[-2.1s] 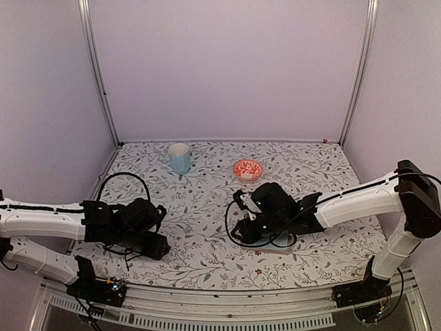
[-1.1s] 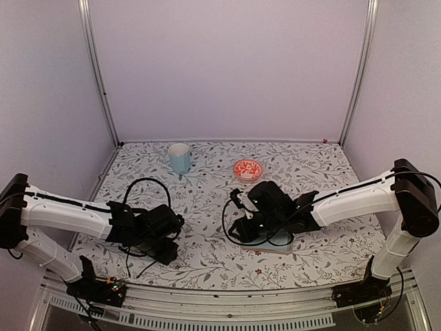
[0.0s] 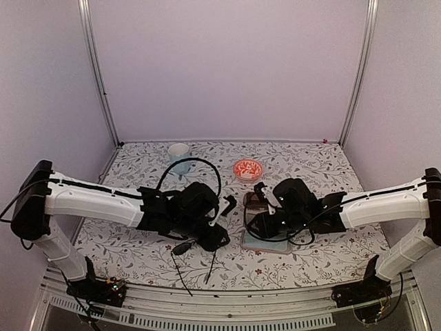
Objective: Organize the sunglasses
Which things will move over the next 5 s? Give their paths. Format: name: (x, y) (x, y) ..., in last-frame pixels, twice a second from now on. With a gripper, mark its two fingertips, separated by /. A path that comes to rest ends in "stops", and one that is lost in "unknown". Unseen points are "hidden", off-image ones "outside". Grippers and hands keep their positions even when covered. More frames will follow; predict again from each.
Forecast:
black sunglasses: (195, 252) (195, 252) (195, 252) (197, 251) (198, 250) (201, 247) (205, 244) (208, 238) (209, 230) (213, 229) (214, 234)
robot's left gripper: (219, 235)/(229, 242) (186, 232)/(199, 242) (187, 238)/(194, 244) (193, 240)/(196, 242) (195, 241)/(196, 242) (198, 238)/(199, 238) (204, 237)/(205, 237) (206, 230)/(207, 230) (206, 220)/(206, 220) (210, 221)/(210, 222) (210, 229)/(210, 230)
robot's right gripper: (247, 228)/(255, 225) (225, 244)/(234, 240) (223, 244)/(232, 240) (222, 243)/(230, 240) (222, 244)/(229, 241) (224, 244)/(229, 242) (216, 242)/(219, 241) (218, 244)/(222, 243) (206, 260)/(219, 252) (210, 259)/(224, 251) (223, 241)/(239, 234)

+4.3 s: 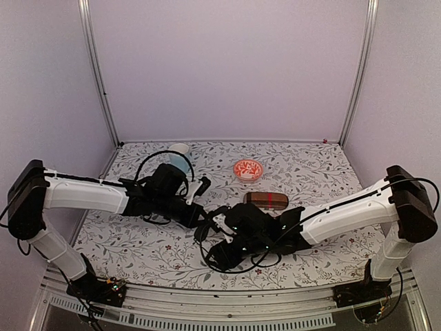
black sunglasses: (212, 227) (213, 232) (214, 238) (216, 243) (217, 248) (219, 253) (220, 255) stops
robot's left gripper: (209, 221)/(210, 221) (211, 226)/(211, 226) (211, 234)/(211, 234) (215, 242)/(215, 243) (218, 249)/(218, 249) (219, 251)/(219, 251) (220, 251)/(220, 253) (222, 250)/(222, 256) (223, 254)/(222, 263) (225, 254)/(224, 263) (224, 257)/(223, 265)
robot's right gripper: (206, 261)/(220, 252) (220, 247)/(235, 239) (229, 241)/(246, 233) (225, 247)/(238, 233) (226, 256)/(231, 246) (227, 257)/(230, 250) (230, 258)/(231, 254) stops

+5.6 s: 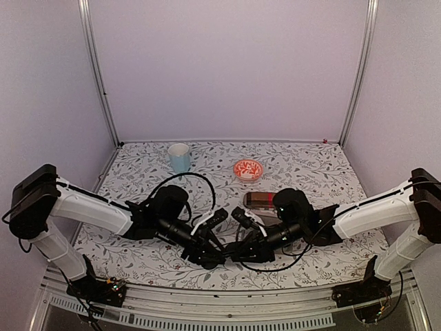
black sunglasses: (222, 255) (222, 255) (221, 255) (222, 254) (231, 234) (257, 229) (265, 235) (266, 240) hidden hidden (266, 241)
robot's left gripper: (226, 254)/(224, 262) (226, 254)/(225, 259) (226, 256)/(225, 258) (225, 254)/(225, 256) (233, 233)/(233, 235) (257, 229)/(257, 231) (269, 236)/(269, 238) (269, 237)/(269, 239) (269, 236)/(269, 242) (268, 234)/(267, 246) (266, 233)/(265, 246)
robot's right gripper: (232, 258)/(233, 255) (231, 258)/(232, 254) (232, 259)/(233, 254) (237, 263)/(241, 252) (256, 231)/(265, 223) (288, 193)/(302, 193) (298, 193)/(313, 196) (296, 197)/(312, 201) (295, 200)/(310, 204) stops

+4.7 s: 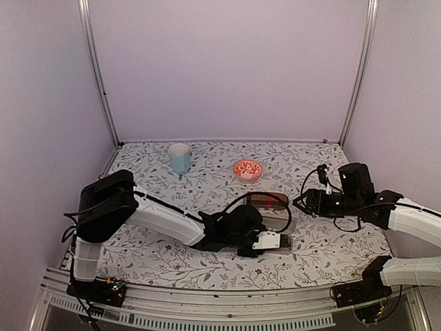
robot's left gripper: (267, 234)/(266, 246) (265, 233)/(265, 246) (258, 230)/(258, 246) (240, 228)/(246, 250) (235, 232)/(243, 254) (240, 232)/(249, 251) (241, 232)/(250, 250) (241, 233)/(250, 249) (244, 234)/(253, 247) (244, 233)/(252, 245) (243, 233)/(251, 243)
robot's right gripper: (294, 202)/(309, 205) (293, 202)/(308, 206) (293, 212)/(308, 216) (287, 236)/(305, 240) (274, 249)/(295, 249) (271, 251)/(293, 247) (273, 251)/(293, 246) (276, 250)/(294, 246) stops

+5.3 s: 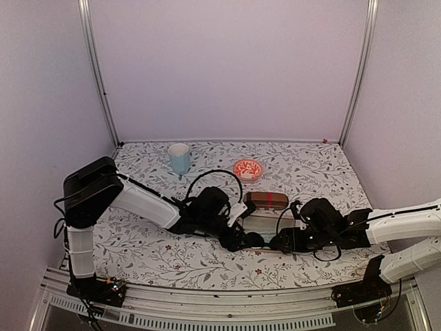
robot's left gripper: (242, 232)/(252, 244) (235, 228)/(248, 245) (234, 234)/(245, 251) (238, 232)/(250, 249) (235, 226)/(248, 242) (230, 220)/(245, 234) (230, 229)/(242, 240) (241, 235)/(248, 242) (247, 237)/(252, 243) stops
robot's right gripper: (274, 242)/(294, 241) (279, 228)/(303, 227) (268, 215)/(290, 210) (266, 218)/(284, 213) (269, 223)/(285, 219) (271, 230)/(284, 228) (274, 226)/(284, 226) (276, 226)/(283, 226) (276, 226)/(282, 226) (274, 226)/(280, 226) (271, 226)/(276, 226)

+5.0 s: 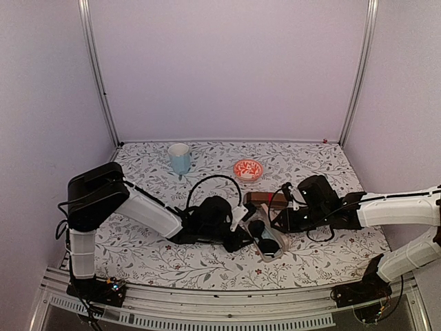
pink glasses case: (267, 233) (265, 231) (260, 229) (260, 232) (260, 232) (260, 232) (260, 232) (256, 231) (223, 231) (218, 226) (220, 223)
robot's left gripper: (248, 237)/(253, 242) (247, 237)/(252, 242) (245, 237)/(250, 241) (245, 237)/(250, 242) (239, 238)/(246, 245) (219, 231)/(237, 245) (211, 225)/(231, 239) (203, 216)/(225, 230) (163, 190)/(188, 195) (153, 187)/(178, 192) (153, 195)/(178, 200)
robot's right gripper: (271, 226)/(276, 226) (267, 225)/(272, 225) (261, 223)/(266, 223) (246, 254)/(252, 254) (246, 236)/(261, 236) (252, 234)/(278, 229) (250, 242)/(277, 231) (251, 241)/(267, 230) (226, 242)/(236, 225) (223, 235)/(233, 210) (234, 234)/(247, 209)

